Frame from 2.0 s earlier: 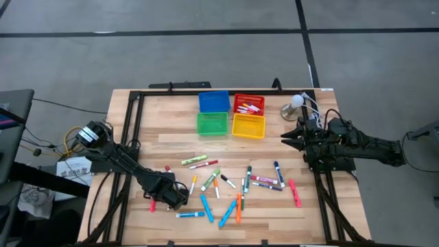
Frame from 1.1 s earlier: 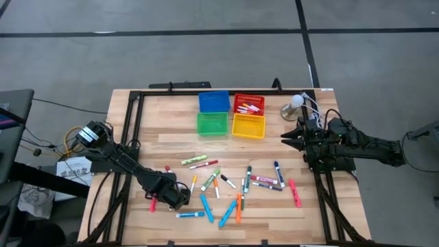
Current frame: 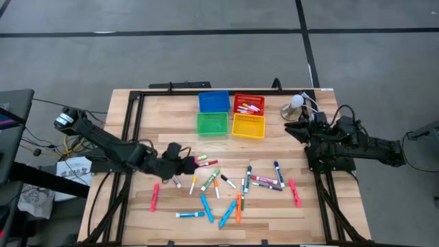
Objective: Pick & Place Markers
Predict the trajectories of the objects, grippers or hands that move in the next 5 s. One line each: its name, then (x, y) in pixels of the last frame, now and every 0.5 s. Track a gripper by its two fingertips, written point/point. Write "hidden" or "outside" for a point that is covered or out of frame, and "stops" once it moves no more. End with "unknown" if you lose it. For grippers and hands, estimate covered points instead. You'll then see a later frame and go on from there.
white marker with pink cap: (198, 164) (210, 145) (211, 138) (211, 138) (211, 139) (211, 139) (211, 139) (211, 139) (211, 139) stops
robot's left gripper: (199, 164)/(200, 164) (211, 143)/(212, 143) (212, 137)/(213, 137) (212, 138)/(213, 138) (212, 139)/(214, 139) (212, 139)/(214, 139) (212, 139)/(214, 139) (212, 138)/(214, 138) (212, 138)/(213, 138) (212, 138)/(214, 139) (209, 137)/(213, 138)
robot's right gripper: (284, 129)/(284, 125) (271, 134)/(271, 131) (250, 143)/(249, 138) (227, 147)/(226, 141) (220, 145)/(218, 140) (214, 149)/(213, 144) (212, 147)/(211, 142) (212, 145)/(211, 143) (212, 145)/(211, 144) (211, 144)/(211, 144) (212, 141)/(211, 141)

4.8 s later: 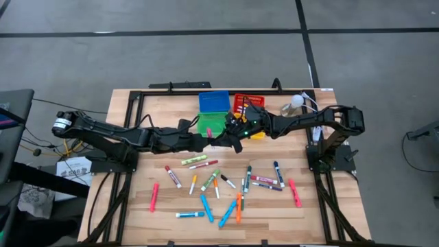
white marker with pink cap: (211, 139) (213, 131) (237, 110) (245, 108) stops
robot's left gripper: (211, 139)/(215, 139) (202, 134)/(205, 136) (199, 138)/(203, 140) (197, 133)/(202, 137) (197, 128)/(202, 131) (197, 129)/(202, 131) (197, 129)/(202, 131) (197, 129)/(202, 132) (198, 133)/(203, 137) (199, 141)/(202, 146) (201, 155)/(205, 159)
robot's right gripper: (211, 144)/(211, 143) (213, 136)/(213, 135) (237, 113)/(237, 112) (251, 106)/(252, 106) (250, 110)/(251, 109) (248, 110)/(249, 108) (250, 111)/(251, 109) (249, 112)/(250, 110) (249, 113)/(251, 108) (250, 101)/(253, 97) (252, 113)/(254, 108)

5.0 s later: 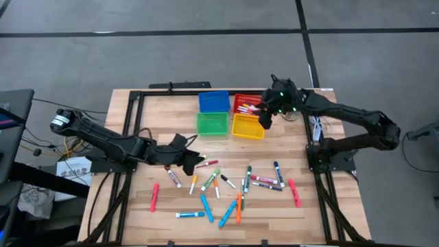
robot's left gripper: (201, 155)/(205, 159) (202, 158)/(206, 161) (201, 174)/(207, 174) (193, 186)/(200, 185) (189, 181)/(196, 181) (190, 180)/(197, 180) (190, 183)/(197, 183) (188, 188)/(196, 188) (187, 190)/(195, 190) (188, 189)/(194, 189) (188, 190)/(191, 190)
robot's right gripper: (252, 113)/(254, 108) (263, 126)/(263, 121) (273, 126)/(274, 122) (277, 128)/(278, 123) stops

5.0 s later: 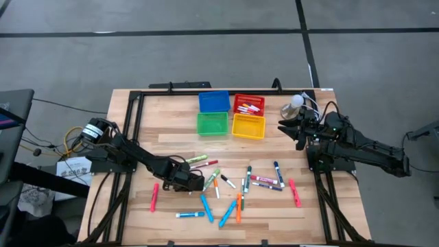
white marker with yellow cap: (192, 185) (193, 185) hidden (213, 155) (214, 154) (215, 152) (215, 151) (216, 151) (216, 149) (221, 138) (235, 119)
robot's left gripper: (188, 190)/(191, 190) (189, 188)/(191, 188) (197, 176)/(198, 176) (216, 159)/(217, 159) (217, 158)/(218, 158) (217, 158)/(218, 158) (217, 158)/(218, 158) (217, 158)/(218, 158) (217, 158)/(218, 158) (215, 162)/(217, 163) (210, 158)/(213, 160)
robot's right gripper: (277, 127)/(278, 123) (277, 127)/(278, 123) (277, 129)/(276, 126) (257, 142)/(254, 137) (232, 143)/(230, 136) (217, 150)/(215, 144) (210, 151)/(209, 145) (210, 149)/(210, 147) (210, 148)/(210, 147) (213, 139)/(213, 138) (235, 107)/(235, 106)

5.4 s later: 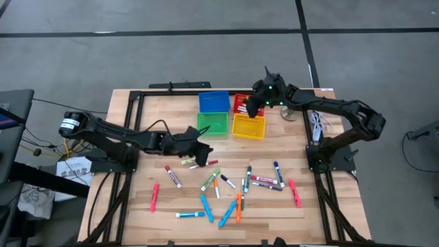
robot's left gripper: (210, 146)/(213, 149) (192, 135)/(195, 137) (184, 135)/(186, 138) (184, 135)/(186, 138) (184, 135)/(186, 138) (184, 135)/(186, 138) (184, 135)/(186, 138) (186, 140)/(187, 143) stops
robot's right gripper: (243, 101)/(244, 100) (241, 99)/(242, 98) (244, 106)/(245, 104) (245, 109)/(246, 107) (244, 106)/(245, 103) (239, 115)/(240, 111) (245, 160)/(243, 155) (242, 184)/(239, 179) (232, 189)/(232, 182) (226, 189)/(229, 180) (227, 183)/(231, 174)

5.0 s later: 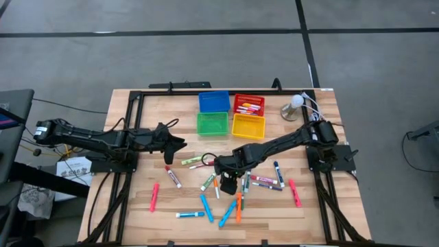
white marker with black cap: hidden hidden hidden hidden hidden hidden (230, 153) (238, 130) (245, 113) (248, 109) (250, 107)
robot's right gripper: (227, 183)/(231, 174) (228, 185)/(232, 175) (228, 183)/(233, 174) (230, 179)/(233, 173) (231, 177)/(231, 175) (232, 179)/(232, 178) (230, 166)/(231, 165) (240, 136)/(240, 135) (250, 94)/(251, 93) (249, 92)/(250, 91) (249, 110)/(250, 108)

